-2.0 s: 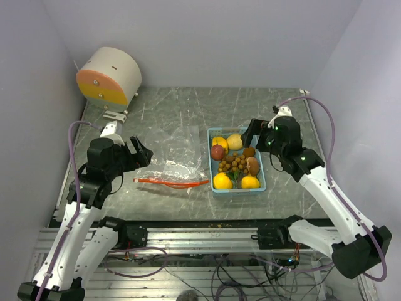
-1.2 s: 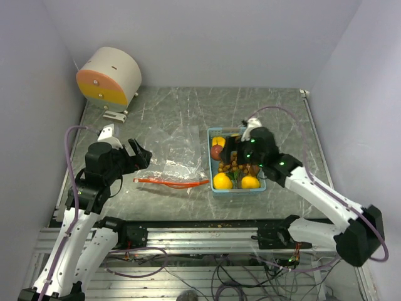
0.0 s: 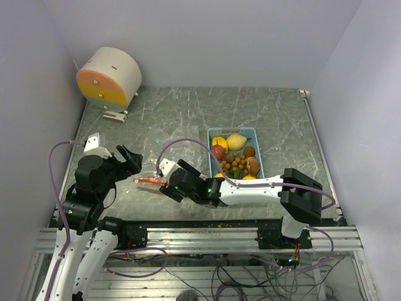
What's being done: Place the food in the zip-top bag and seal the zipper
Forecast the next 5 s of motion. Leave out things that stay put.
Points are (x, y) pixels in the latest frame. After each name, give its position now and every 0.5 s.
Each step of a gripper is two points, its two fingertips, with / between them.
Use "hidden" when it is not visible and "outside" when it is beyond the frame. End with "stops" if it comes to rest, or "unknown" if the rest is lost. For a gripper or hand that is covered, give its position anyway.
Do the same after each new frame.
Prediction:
clear zip-top bag with orange zipper: (174, 157) (169, 153) (175, 142) (174, 140) (172, 143) (170, 145) stops
robot's left gripper: (121, 161)/(140, 155) (115, 163)/(135, 156) (114, 163)/(134, 156) (122, 163)/(140, 158) (146, 157)/(157, 154) (154, 149)/(161, 147) (155, 147)/(162, 145) (155, 147)/(164, 145) (156, 151)/(163, 151) (159, 150)/(165, 149) (160, 148)/(165, 147)
robot's right gripper: (172, 188)/(184, 171) (176, 176)/(184, 164) (180, 168)/(181, 167) (182, 155)/(183, 155) (174, 163)/(175, 162) (171, 165)/(172, 165) stops

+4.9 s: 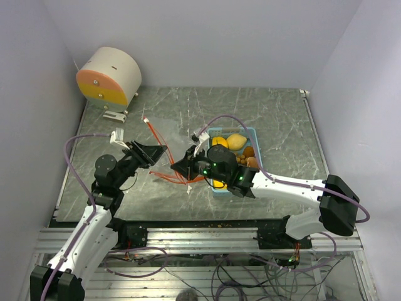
clear zip-top bag with orange zipper: (170, 145) (169, 148) (169, 149) (167, 155) (165, 157) (164, 157) (163, 154) (158, 143) (163, 145) (178, 157) (180, 158)
robot's left gripper: (160, 147)/(165, 146) (160, 149)/(165, 148) (161, 143)/(161, 143) (154, 150)/(154, 150) (152, 149)/(152, 149) (153, 150)/(153, 150) (144, 156)/(144, 156) (137, 143)/(137, 143) (142, 147)/(142, 147) (163, 156)/(163, 156) (163, 154)/(163, 154)
robot's right gripper: (171, 166)/(172, 165) (171, 167)/(172, 166) (170, 171)/(170, 171) (180, 157)/(186, 154) (161, 163)/(170, 157) (152, 164)/(160, 158) (180, 145)/(181, 145) (181, 141)/(181, 141) (180, 147)/(180, 147) (196, 150)/(199, 150) (192, 147)/(203, 143)

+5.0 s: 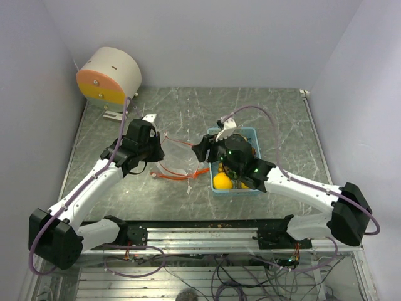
round dark red fruit: hidden (217, 152) (217, 153) (214, 152) (205, 149) (190, 156) (176, 164) (171, 166) stops
robot's right gripper: (193, 146)/(205, 143) (217, 145)/(234, 144) (211, 147)/(227, 146) (212, 152)/(223, 151) (209, 142)/(219, 140) (180, 162)/(189, 156) (181, 153)/(199, 143) (233, 148)/(255, 151) (240, 159)/(261, 162) (249, 162)/(258, 163) (257, 155)/(259, 156)

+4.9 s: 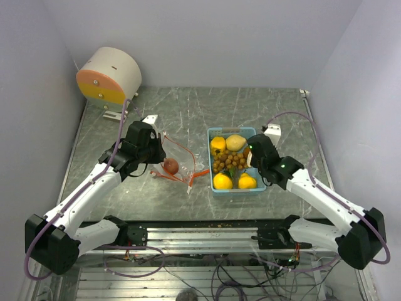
brown and cream mushroom: (251, 157) (224, 149) (187, 159) (178, 161) (181, 169) (180, 172) (180, 173) (179, 173) (179, 174) stops
brown kiwi: (249, 152) hidden (249, 152) (249, 152) (249, 152) hidden hidden hidden hidden (189, 159) (186, 161)
robot's left gripper: (165, 155)/(165, 155) (165, 155)/(165, 155) (166, 155)/(166, 155) (171, 156)/(171, 156) (173, 154)/(173, 154) (173, 156)/(173, 156) stops
robot's right gripper: (257, 156)/(259, 156) (233, 147)/(234, 147) (188, 159)/(189, 158) (181, 154)/(182, 153) (185, 152)/(199, 145) (229, 141)/(249, 142) (238, 150)/(256, 153) (240, 151)/(252, 154) (236, 143)/(246, 145) (186, 165)/(194, 159) (187, 161)/(195, 155)

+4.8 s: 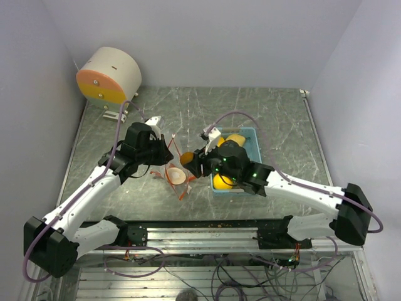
clear zip-top bag with orange zipper: (175, 167) (177, 167) (182, 161) (184, 159) (184, 160) (184, 158) (175, 147) (168, 157) stops
round dark red fruit: (174, 171) (175, 170) hidden (180, 166) (180, 166) (180, 164) (181, 150) hidden hidden hidden hidden
brown and cream mushroom: (176, 176) (178, 175) (182, 171) (184, 169) (183, 170) (183, 168) (179, 155) hidden (157, 166) stops
brown kiwi: (187, 159) (184, 163) (186, 162) (189, 161) (189, 161) (188, 159) (171, 152) hidden (149, 167) stops
robot's left gripper: (173, 157)/(173, 157) (174, 156)/(174, 156) (178, 155)/(178, 155) (178, 153)/(178, 153) (177, 152)/(177, 152) (177, 152)/(177, 152) (161, 157)/(161, 157) (156, 150)/(156, 150) (164, 157)/(164, 157) stops
robot's right gripper: (185, 164)/(193, 158) (181, 170)/(188, 163) (182, 160)/(193, 154) (181, 156)/(202, 145) (196, 170)/(213, 161) (199, 166)/(201, 166) (199, 122)/(200, 122) (183, 159)/(196, 150) (217, 151)/(239, 148) (224, 168)/(245, 167) (227, 170)/(235, 170)

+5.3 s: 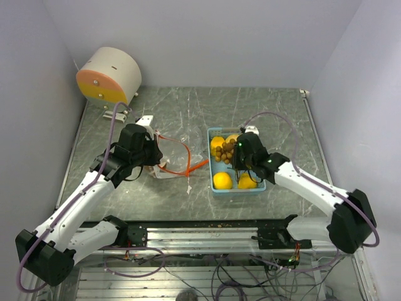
clear zip-top bag with orange zipper: (166, 159) (167, 159) (170, 158) (173, 157) (171, 156) (165, 156) (164, 155) (165, 157) (171, 159) (177, 157) (177, 157)
round dark red fruit: hidden hidden hidden (158, 165) (156, 165) (148, 162) hidden (149, 167) (154, 167) (159, 165) (159, 165)
brown and cream mushroom: (158, 166) (160, 166) (166, 165) (168, 165) (169, 165) hidden hidden hidden hidden hidden hidden
bunch of tan longans: (228, 154) (215, 146) (196, 157) (187, 159) (184, 154) (179, 155) (177, 148) (177, 151) (182, 160) (185, 158) (185, 158)
robot's left gripper: (162, 155)/(162, 155) (164, 155)/(164, 155) (167, 153)/(167, 153) (170, 153)/(170, 153) (170, 152)/(170, 152) (174, 152)/(174, 152) (174, 152)/(174, 152) (173, 156)/(173, 156) (172, 155)/(172, 155) (172, 150)/(172, 150) (172, 149)/(172, 149)
robot's right gripper: (233, 161)/(237, 161) (216, 153)/(219, 151) (201, 169)/(202, 166) (192, 164)/(193, 162) (185, 162)/(188, 159) (181, 161)/(184, 158) (178, 154)/(182, 151) (174, 156)/(188, 145) (195, 163)/(208, 155) (202, 164)/(211, 160) (203, 160)/(210, 157)

